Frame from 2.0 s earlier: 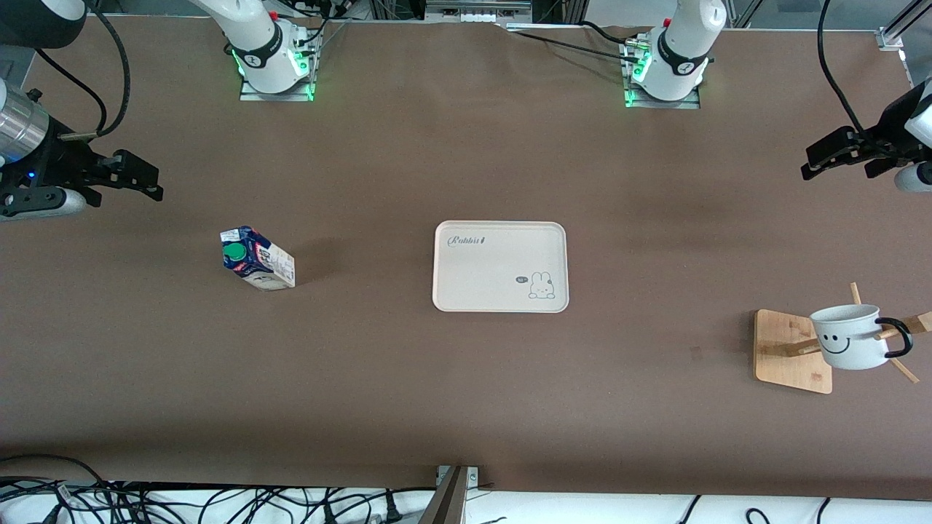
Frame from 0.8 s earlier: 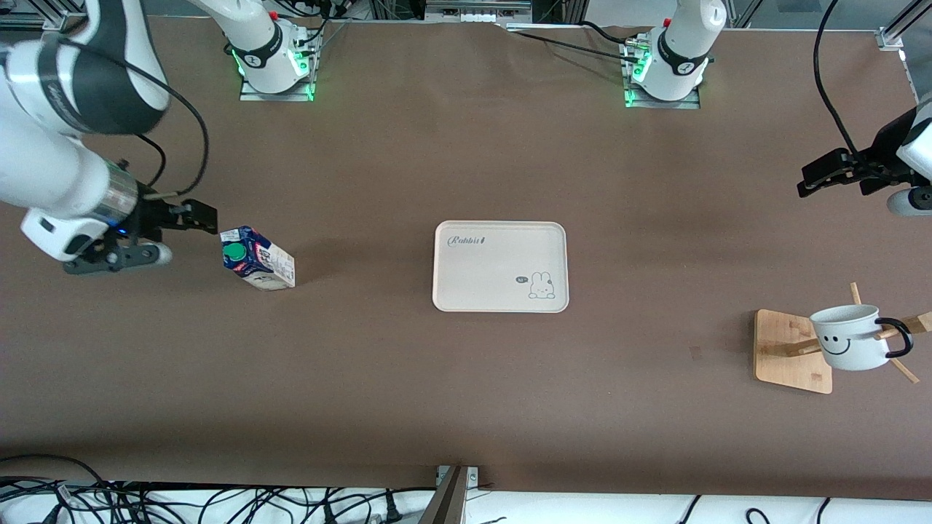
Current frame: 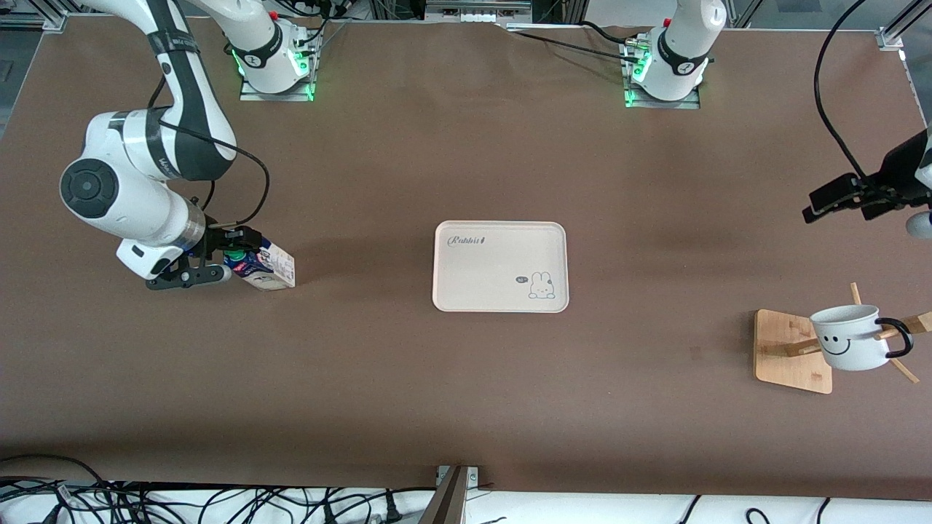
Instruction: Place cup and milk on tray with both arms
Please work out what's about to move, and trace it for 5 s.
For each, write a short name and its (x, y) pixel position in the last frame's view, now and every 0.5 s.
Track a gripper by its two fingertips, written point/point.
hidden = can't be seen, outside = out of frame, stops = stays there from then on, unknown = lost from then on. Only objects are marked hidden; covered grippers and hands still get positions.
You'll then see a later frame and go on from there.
blue and white milk carton: (258, 258) (258, 258) (302, 258) (417, 249) (462, 250) stops
white smiley mug: (855, 336) (855, 336) (855, 336) (855, 336) (855, 336) (855, 336) (855, 337) (855, 340) (860, 345) (860, 347) (831, 342)
robot's left gripper: (806, 217)/(861, 215) (806, 267)/(858, 263) (795, 283)/(841, 276) (798, 292)/(842, 284) (800, 313)/(843, 305) (801, 330)/(845, 322) (811, 339)/(855, 330) (813, 340)/(855, 331) (825, 343)/(841, 340) (827, 342)/(831, 342) (803, 340)/(807, 340)
robot's right gripper: (210, 254)/(254, 248) (231, 253)/(256, 250) (273, 248)/(293, 245) (400, 233)/(420, 232) (450, 235)/(470, 234) (447, 247)/(470, 247) (433, 251)/(477, 251) (343, 259)/(394, 266) (169, 219)/(221, 219) (148, 178)/(201, 176) (138, 179)/(191, 178)

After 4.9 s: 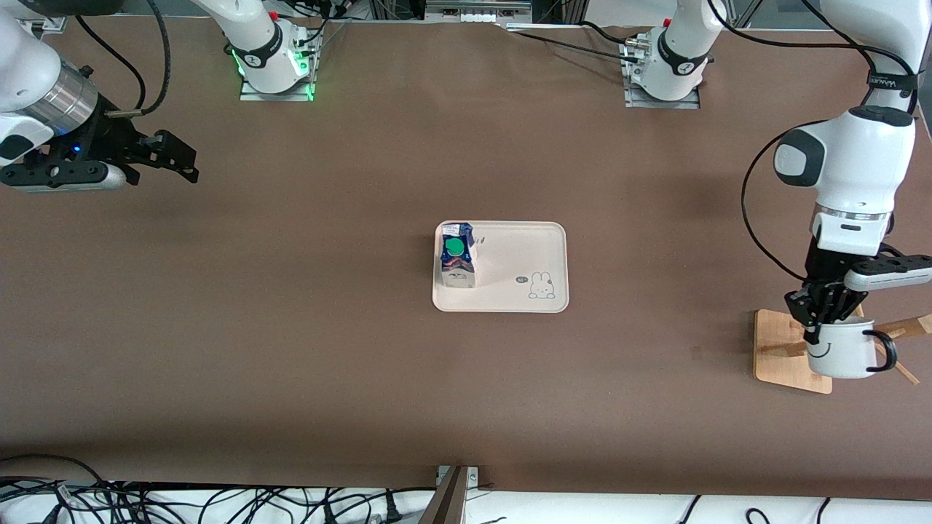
white smiley mug: (845, 348) (751, 304) (658, 261) hidden hidden hidden hidden hidden hidden (537, 259) (537, 259)
robot's left gripper: (810, 343)/(814, 342) (744, 299)/(748, 299) (637, 237)/(641, 238) (590, 212)/(594, 213) (535, 211)/(539, 212) (524, 228)/(527, 228) (514, 246)/(518, 246) (513, 247)/(518, 248) (499, 249)/(530, 256) (603, 211)/(657, 217) (770, 214)/(824, 212)
robot's right gripper: (140, 180)/(193, 178) (127, 186)/(182, 186) (118, 193)/(173, 194) stops

